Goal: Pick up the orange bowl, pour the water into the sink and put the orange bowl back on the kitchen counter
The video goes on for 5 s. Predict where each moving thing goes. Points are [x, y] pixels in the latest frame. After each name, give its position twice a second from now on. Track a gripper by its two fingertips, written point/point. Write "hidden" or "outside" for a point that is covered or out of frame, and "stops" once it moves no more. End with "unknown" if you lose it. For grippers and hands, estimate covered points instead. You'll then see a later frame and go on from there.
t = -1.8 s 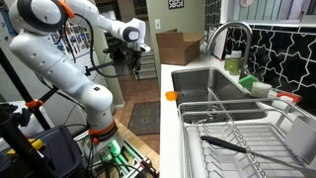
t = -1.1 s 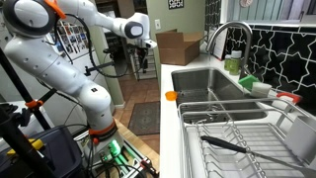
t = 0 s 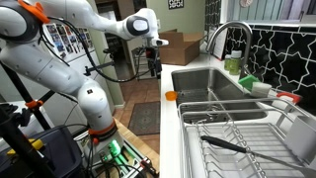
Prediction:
small orange bowl: [171, 96] [171, 96] [171, 96] [171, 96] [170, 97] [169, 96] [180, 89] [191, 81] [201, 72] [206, 59] [209, 43]
gripper: [159, 79]/[153, 77] [167, 89]/[159, 85] [172, 98]/[164, 92] [175, 101]/[168, 94] [172, 102]/[170, 99] [172, 99]/[172, 99] [181, 95]/[181, 95] [196, 82]/[196, 82] [203, 72]/[203, 72] [207, 55]/[207, 55] [209, 35]/[210, 35]

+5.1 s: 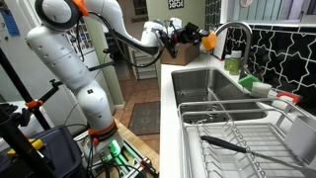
small orange bowl: [209, 41] [206, 54] [201, 67] [188, 79] [175, 85] [165, 88] [158, 89] [155, 90] [160, 92] [164, 95] [164, 95]
gripper: [209, 33]/[209, 34] [208, 43]/[209, 44] [204, 64]/[204, 64] [190, 78]/[190, 78] [177, 86]/[177, 86] [167, 93]/[167, 93] [158, 97]/[158, 96] [158, 94]/[157, 94] [164, 98]/[164, 97] [165, 100]/[164, 98] [170, 101]/[166, 95]

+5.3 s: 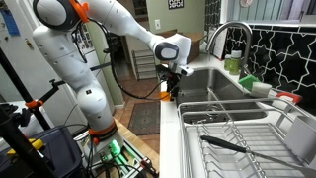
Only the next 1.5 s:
gripper: [172, 101]/[168, 93] [170, 91]/[166, 83] [158, 75]/[157, 68] [160, 65]/[163, 60]

